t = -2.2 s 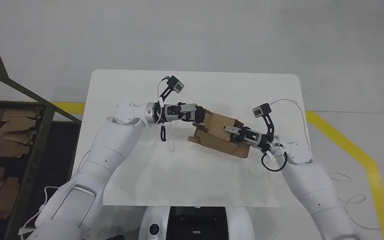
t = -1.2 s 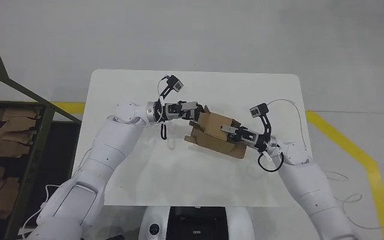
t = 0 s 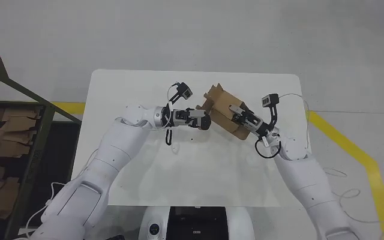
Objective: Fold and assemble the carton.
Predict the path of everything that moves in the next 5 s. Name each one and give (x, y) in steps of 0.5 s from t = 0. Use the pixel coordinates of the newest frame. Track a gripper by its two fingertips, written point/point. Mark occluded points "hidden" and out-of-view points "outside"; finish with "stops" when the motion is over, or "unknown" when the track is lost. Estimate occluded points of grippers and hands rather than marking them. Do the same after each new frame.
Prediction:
brown cardboard carton: (225, 112) (224, 112) (227, 113) (232, 114) (231, 123) (230, 127) (229, 129) (228, 131) (235, 127) (236, 122) (230, 126)
robot's left gripper: (210, 122)/(204, 113) (211, 120)/(205, 110) (210, 122)/(204, 112) (198, 111)/(188, 101) (197, 110)/(188, 98) (205, 116)/(196, 104) (208, 120)/(199, 108) (212, 124)/(204, 113) (209, 119)/(199, 108) (210, 123)/(200, 112) (206, 116)/(196, 105)
robot's right gripper: (230, 106)/(229, 106) (225, 111)/(225, 111) (228, 111)/(228, 111) (235, 110)/(235, 110) (235, 123)/(235, 123) (230, 128)/(230, 128) (227, 130)/(227, 130) (228, 131)/(227, 131) (234, 127)/(234, 127) (240, 115)/(240, 115) (227, 127)/(227, 127)

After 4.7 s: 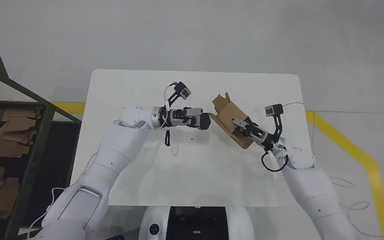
brown cardboard carton: (233, 122) (227, 130) (225, 133) (225, 134) (218, 143) (220, 139) (224, 136) (226, 135) (229, 134) stops
robot's left gripper: (210, 122)/(201, 111) (207, 117)/(197, 106) (211, 121)/(202, 110) (206, 113)/(197, 102) (208, 107)/(199, 96) (210, 109)/(199, 97) (214, 117)/(203, 104) (206, 109)/(196, 98) (205, 113)/(205, 109) (209, 116)/(213, 114) (207, 116)/(212, 113)
robot's right gripper: (232, 119)/(232, 119) (225, 130)/(225, 130) (223, 132)/(223, 132) (224, 133)/(224, 133) (218, 143)/(218, 143) (220, 136)/(220, 136) (223, 133)/(223, 133) (226, 132)/(225, 132) (228, 130)/(228, 130) (228, 131)/(227, 131) (231, 134)/(230, 134)

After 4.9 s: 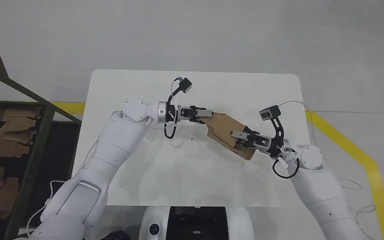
brown cardboard carton: (230, 136) (231, 137) (231, 138) (231, 139) (229, 140) (230, 141) (231, 147) (232, 151) (232, 150) stops
robot's left gripper: (208, 116)/(212, 113) (210, 122)/(214, 120) (212, 126)/(216, 125) (214, 129)/(218, 130) (215, 130)/(219, 131) (215, 127)/(218, 127) (209, 122)/(209, 122) (209, 131)/(211, 136) (213, 136)/(218, 143) (214, 136)/(220, 144) (212, 129)/(216, 136)
robot's right gripper: (231, 133)/(230, 133) (233, 134)/(233, 134) (237, 133)/(236, 133) (235, 135)/(235, 135) (234, 135)/(233, 135) (236, 135)/(236, 135) (235, 146)/(235, 146) (234, 148)/(234, 148) (238, 145)/(237, 145) stops

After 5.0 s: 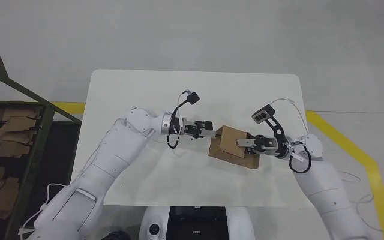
brown cardboard carton: (234, 148) (237, 143) (236, 139) (235, 136) (233, 138) (225, 142) (219, 141) (214, 139) stops
robot's left gripper: (212, 129)/(216, 136) (206, 103)/(204, 123) (207, 92)/(212, 128) (206, 92)/(213, 128) (204, 94)/(210, 131) (194, 94)/(204, 127) (183, 96)/(195, 128) (179, 100)/(191, 132) (179, 103)/(190, 134) (179, 105)/(190, 136) (183, 107)/(194, 138)
robot's right gripper: (236, 143)/(236, 143) (236, 138)/(236, 138) (234, 132)/(234, 132) (233, 130)/(233, 130) (228, 132)/(228, 132) (218, 137)/(218, 137) (209, 139)/(209, 139) (212, 131)/(212, 139) (221, 128)/(219, 137) (220, 132)/(220, 132) (218, 134)/(218, 134)

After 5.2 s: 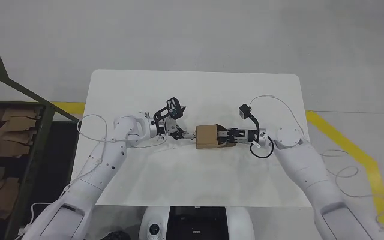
brown cardboard carton: (215, 137) (215, 137) (217, 137) (218, 138) (215, 138) (216, 136) (221, 131) (227, 130) (229, 133) stops
robot's left gripper: (185, 108)/(195, 138) (185, 108)/(196, 137) (188, 108)/(199, 137) (190, 108)/(200, 137) (191, 108)/(201, 138) (188, 108)/(199, 137) (183, 99)/(196, 129) (196, 105)/(203, 142) (211, 113)/(211, 153) (216, 115)/(217, 154) (218, 118)/(220, 149)
robot's right gripper: (216, 134)/(216, 134) (213, 134)/(213, 134) (212, 135)/(212, 135) (208, 138)/(208, 138) (205, 139)/(205, 139) (206, 137)/(206, 137) (210, 130)/(210, 130) (219, 124)/(219, 124) (219, 134)/(219, 134) (217, 135)/(217, 136) (215, 135)/(215, 135)

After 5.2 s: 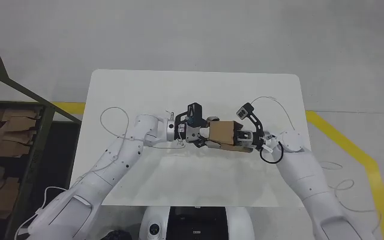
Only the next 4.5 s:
robot's left gripper: (219, 120)/(220, 146) (221, 121)/(222, 146) (221, 121)/(223, 146) (221, 121)/(222, 146) (208, 106)/(212, 143) (193, 101)/(202, 135) (201, 102)/(210, 137) (205, 102)/(214, 137) (207, 104)/(216, 139) (211, 104)/(219, 140)

